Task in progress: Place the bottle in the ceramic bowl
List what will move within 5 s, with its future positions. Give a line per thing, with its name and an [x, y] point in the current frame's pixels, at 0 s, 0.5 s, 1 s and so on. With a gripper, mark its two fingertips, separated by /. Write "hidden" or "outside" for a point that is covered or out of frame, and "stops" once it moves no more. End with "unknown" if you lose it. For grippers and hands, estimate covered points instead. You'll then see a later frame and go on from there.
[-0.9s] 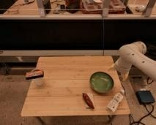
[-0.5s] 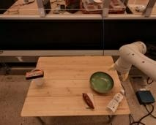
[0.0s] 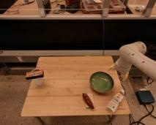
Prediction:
white plastic bottle: [116, 101] [116, 101] [116, 101] [116, 101] [116, 101] [116, 101] [116, 101] [117, 99] [123, 88] [112, 82] [104, 78]
robot's right gripper: [123, 79]/[109, 70] [123, 79]/[109, 70] [123, 79]/[109, 70] [130, 87]/[115, 77] [132, 100]/[118, 89] [128, 105]/[114, 94] [122, 106]/[110, 97] [117, 102]/[114, 100] [124, 88]/[122, 86] [109, 81]/[106, 79] [106, 81]/[96, 73]

